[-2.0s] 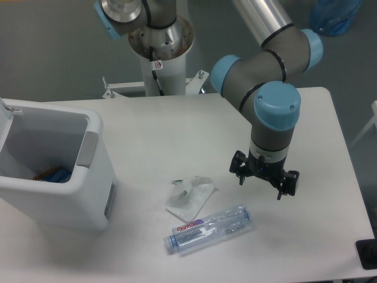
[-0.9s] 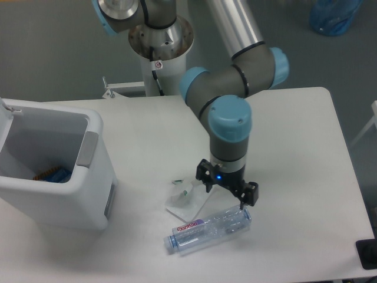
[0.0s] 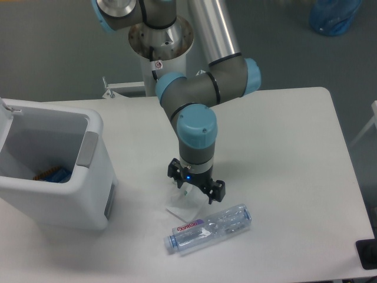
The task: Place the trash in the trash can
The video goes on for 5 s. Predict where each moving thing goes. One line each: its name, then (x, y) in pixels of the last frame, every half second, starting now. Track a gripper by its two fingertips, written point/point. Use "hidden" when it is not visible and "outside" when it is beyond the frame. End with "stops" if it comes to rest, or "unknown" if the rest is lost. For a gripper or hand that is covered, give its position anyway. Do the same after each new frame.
crumpled white plastic wrapper: (190, 197) (190, 197) (190, 197) (189, 197) (176, 195) (141, 182) (82, 147) (52, 144) (60, 175) (62, 176) (64, 176)
gripper: (213, 201)/(184, 187) (198, 199)/(171, 184) (183, 195)/(183, 195) (175, 194)/(175, 194) (168, 190)/(168, 190) (129, 169)/(129, 169) (63, 127)/(63, 127) (31, 126)/(29, 124) (60, 147)/(23, 115) (171, 204)/(131, 182) (207, 227)/(172, 207)

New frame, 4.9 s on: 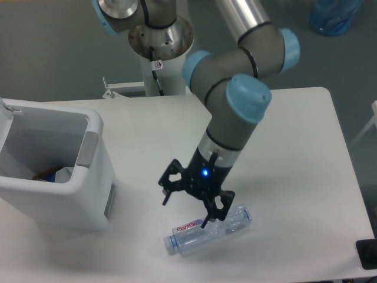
clear plastic water bottle: (209, 229) (209, 229) (209, 229) (209, 229) (209, 229) (208, 224) (208, 222) (208, 221) (205, 220) (178, 219) (129, 185)
gripper: (203, 227)/(168, 206) (200, 236)/(169, 216) (198, 241)/(170, 220) (198, 247)/(172, 225) (197, 248)/(172, 226) (195, 248)/(171, 227) (187, 245)/(176, 235) (188, 245)/(176, 235) (187, 241)/(174, 231) (177, 237)/(158, 227) (130, 198)/(108, 181)

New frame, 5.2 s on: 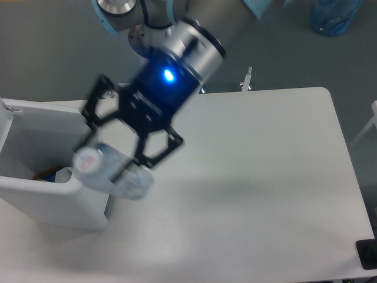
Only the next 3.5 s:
clear plastic water bottle: (112, 172) (74, 152) (36, 133) (35, 142) (46, 160) (53, 171) stops
gripper: (110, 181)/(87, 162) (19, 117)/outside outside (1, 127)/outside (41, 153)/outside (171, 213)/(131, 180) (238, 229)/(199, 204) (264, 228)/(224, 212)

